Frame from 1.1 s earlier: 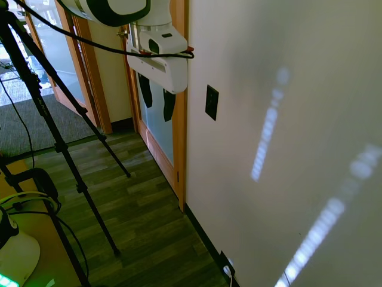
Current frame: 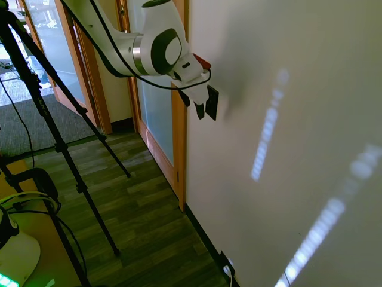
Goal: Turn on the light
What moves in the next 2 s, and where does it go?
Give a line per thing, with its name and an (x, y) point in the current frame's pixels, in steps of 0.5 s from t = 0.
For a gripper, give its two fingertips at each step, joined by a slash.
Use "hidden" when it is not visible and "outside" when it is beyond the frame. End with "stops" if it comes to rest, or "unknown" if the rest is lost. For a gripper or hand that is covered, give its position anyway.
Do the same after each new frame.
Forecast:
robot gripper: (188, 106)/(201, 119) (195, 105)/(206, 116) (201, 103)/(211, 113) (203, 102)/(211, 110) (206, 100)/(211, 106)

